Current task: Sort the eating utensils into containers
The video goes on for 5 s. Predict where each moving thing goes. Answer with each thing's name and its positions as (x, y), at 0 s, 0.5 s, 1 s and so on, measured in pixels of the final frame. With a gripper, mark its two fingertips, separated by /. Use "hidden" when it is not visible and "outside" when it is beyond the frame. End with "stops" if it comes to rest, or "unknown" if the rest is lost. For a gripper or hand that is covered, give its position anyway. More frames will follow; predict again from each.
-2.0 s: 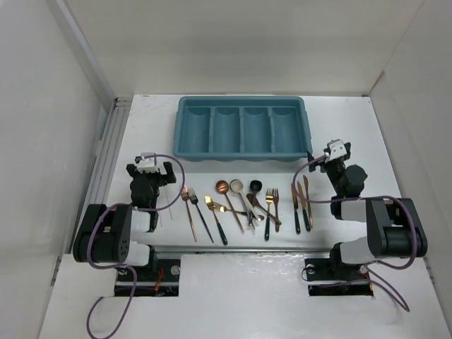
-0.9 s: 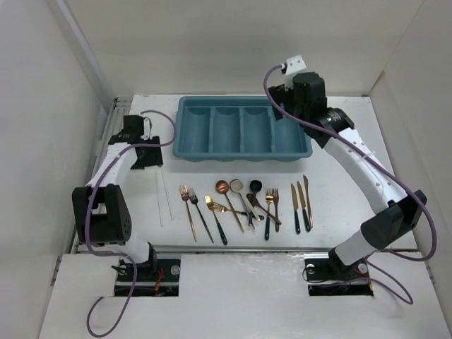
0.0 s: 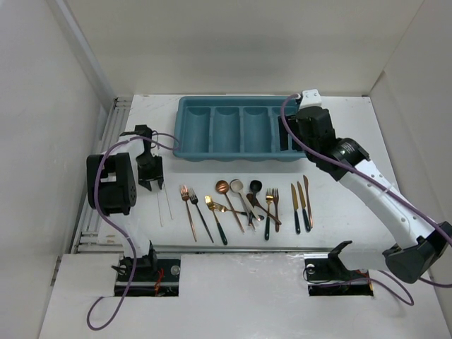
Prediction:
white chopstick: (158, 198) (153, 199) (142, 179) (141, 179) (150, 129) (202, 126) (196, 134) (200, 132) (205, 129) stops
white chopstick: (167, 193) (167, 193) (167, 193) (167, 193) (167, 193) (167, 193) (167, 193) (167, 193) (162, 192) (165, 171) (193, 118)
robot's left gripper: (152, 189)/(161, 188) (151, 188)/(153, 188) (136, 169)/(145, 168) (140, 174)/(142, 174) (147, 110)/(149, 109) (202, 113)/(204, 113) (169, 117)/(186, 114) (159, 188)/(174, 185) (166, 190)/(168, 190) (144, 166)/(146, 165) (191, 86)/(193, 86)
robot's right gripper: (285, 135)/(311, 131) (286, 127)/(312, 123) (283, 124)/(310, 119) (285, 122)/(312, 118) (283, 126)/(309, 121) (284, 137)/(309, 132) (283, 143)/(310, 137) (283, 144)/(309, 139) (292, 147)/(320, 145) (288, 150)/(315, 147) (276, 154)/(301, 148)

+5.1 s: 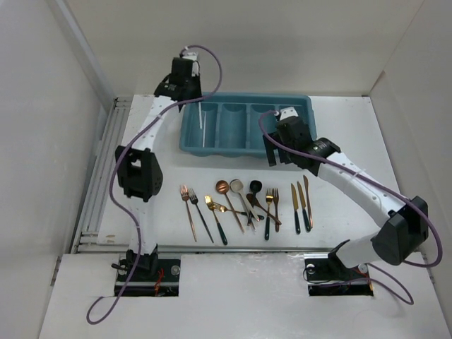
white chopstick: (199, 106) (202, 129) (203, 129) (203, 129) (203, 129) hidden hidden (203, 129) (203, 129) (203, 129) hidden
beige spoon: (244, 198) (244, 198) (245, 198) (246, 198) (245, 189) (250, 158) (261, 124) (264, 129) stops
black spoon: (254, 199) (254, 199) (254, 199) (254, 199) (251, 198) (250, 198) (250, 198) (250, 198) (250, 198) (248, 197) (254, 154)
robot's left gripper: (198, 96)/(200, 96) (198, 116)/(209, 116) (163, 106)/(178, 104) (161, 117)/(176, 114) (161, 117)/(176, 114) (167, 118)/(182, 116) (209, 158)/(222, 161) (221, 180)/(234, 184) (244, 200)/(252, 205) (245, 200)/(251, 204) (249, 186)/(251, 188)
robot's right gripper: (273, 156)/(297, 149) (246, 187)/(257, 176) (242, 203)/(251, 194) (245, 200)/(248, 198) (245, 198)/(246, 197) (244, 134)/(246, 134) (258, 122)/(260, 122) (254, 128)/(271, 127) (273, 133)/(294, 135) (287, 150)/(307, 151) (293, 150)/(313, 151)

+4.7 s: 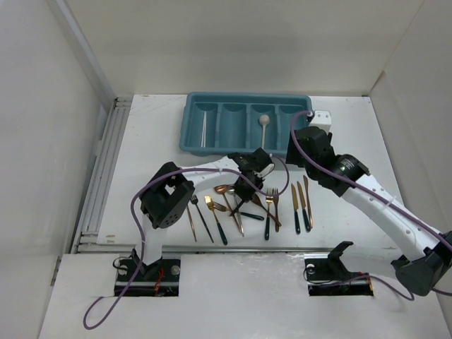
black spoon: (247, 196) (259, 123) (264, 113) (264, 127) (263, 130) (263, 130) hidden (263, 130) stops
brown wooden spoon: (263, 208) (263, 208) (263, 208) (263, 208) (263, 208) (264, 205) (257, 159) (259, 103) (267, 113) (262, 154) (256, 194)
gold fork with dark green handle: (268, 214) (268, 214) (268, 214) (268, 214) (268, 214) (268, 213) (260, 170) (259, 117) (267, 126) (265, 163) (262, 200)
robot's left gripper: (246, 199)/(248, 201) (257, 140)/(260, 141) (261, 111)/(268, 112) (242, 104)/(259, 106) (150, 97)/(169, 92) (140, 113)/(158, 107) (142, 115)/(160, 109) (152, 129)/(169, 123) (161, 133)/(178, 128) stops
robot's right gripper: (292, 150)/(312, 151) (298, 151)/(318, 152) (293, 157)/(316, 157) (271, 195)/(283, 188) (265, 211)/(274, 204) (266, 209)/(266, 208) (257, 177)/(258, 176) (259, 101)/(260, 101) (267, 118)/(268, 118) (264, 187)/(265, 187) (257, 198)/(262, 196)

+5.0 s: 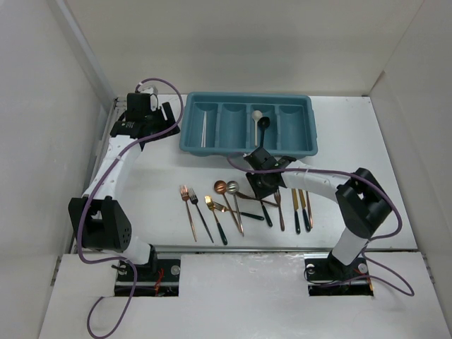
brown wooden spoon: (255, 198) (255, 198) (255, 198) (256, 192) (253, 174) (257, 114) (259, 133) (258, 134) (258, 134) hidden (258, 134)
gold fork with dark green handle: (262, 203) (262, 203) (262, 203) (261, 203) (261, 202) (261, 202) (261, 202) (261, 202) (259, 202) (256, 151) (288, 119)
robot's right gripper: (257, 198)/(262, 196) (264, 200)/(268, 198) (267, 208)/(273, 203) (266, 202)/(267, 202) (263, 195)/(263, 195) (259, 117)/(259, 117) (255, 130)/(275, 125) (257, 211)/(270, 204) (262, 214)/(263, 213) (257, 171)/(259, 170) (296, 114)/(298, 114)

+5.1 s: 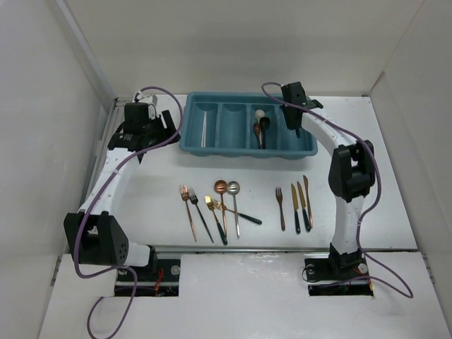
silver spoon: (235, 205) (235, 205) (235, 205) (238, 204) (243, 199) (256, 168) (262, 131) (265, 124) (265, 128) stops
gold fork with dark green handle: (295, 115) (291, 131) (291, 131) (291, 131) (291, 131) (291, 131) (291, 131) hidden (291, 131) stops
robot's left gripper: (163, 140)/(179, 136) (213, 158)/(228, 161) (230, 199)/(244, 208) (235, 204)/(243, 209) (242, 202)/(244, 203) (261, 157)/(264, 159) (261, 106)/(263, 106) (248, 105)/(266, 105) (139, 81)/(160, 73) (126, 123)/(145, 113) (128, 120)/(146, 110)
robot's right gripper: (295, 125)/(298, 125) (289, 119)/(310, 116) (288, 147)/(311, 147) (297, 150)/(320, 151) (301, 153)/(324, 155) (304, 146)/(327, 150) (298, 148)/(321, 150) (285, 159)/(310, 155) (225, 197)/(232, 191) (218, 199)/(224, 195) (222, 200)/(227, 198)

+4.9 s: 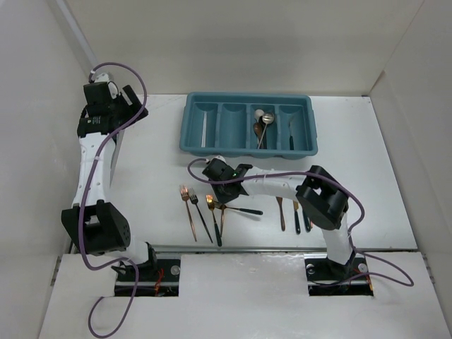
copper spoon: (223, 204) (225, 203) (222, 182) (267, 107) (267, 120) (268, 126) stops
brown wooden fork: (280, 208) (280, 208) (280, 208) (280, 208) (280, 208) (280, 208) (278, 208) hidden hidden (291, 136) (291, 136)
robot's left gripper: (128, 120)/(146, 110) (126, 120)/(144, 110) (126, 120)/(144, 110) (129, 123)/(146, 113) (132, 127)/(150, 117) (136, 126)/(153, 116) (137, 125)/(153, 115) (136, 123)/(153, 113) (137, 124)/(154, 114) stops
robot's right gripper: (222, 201)/(226, 198) (223, 197)/(223, 197) (221, 176)/(221, 176) (266, 101)/(266, 101) (261, 124)/(280, 121) (271, 184)/(287, 180) (277, 223)/(285, 221) (279, 208)/(279, 208) (296, 113)/(297, 113) (290, 130)/(309, 126) (311, 194)/(316, 194)

